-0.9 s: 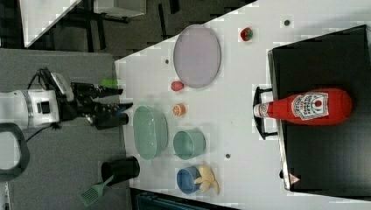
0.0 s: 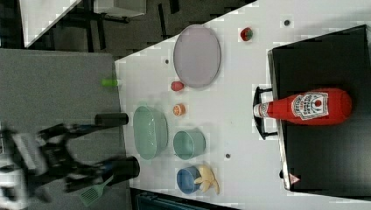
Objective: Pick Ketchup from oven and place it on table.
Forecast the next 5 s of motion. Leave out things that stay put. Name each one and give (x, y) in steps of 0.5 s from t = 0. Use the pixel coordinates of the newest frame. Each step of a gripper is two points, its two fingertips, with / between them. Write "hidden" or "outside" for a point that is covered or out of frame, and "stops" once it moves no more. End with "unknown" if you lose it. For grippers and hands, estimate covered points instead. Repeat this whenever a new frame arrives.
red plush ketchup bottle: (307, 107) (307, 107) (307, 107) (307, 108) (305, 110) (303, 112) (269, 111) (210, 107) (151, 104) (140, 108) (172, 119)
black two-finger gripper: (109, 126)/(128, 162) (180, 111)/(197, 154) (252, 96)/(266, 146) (299, 97)/(306, 139) (307, 97)/(310, 134) (314, 96)/(315, 129) (281, 93)/(284, 121) (217, 86)/(227, 112) (152, 79)/(170, 104) (139, 84)/(158, 105) (173, 98)/(188, 117)

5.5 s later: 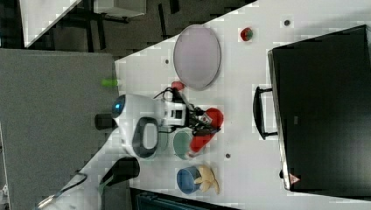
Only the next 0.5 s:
red plush ketchup bottle: (206, 130) (228, 128)

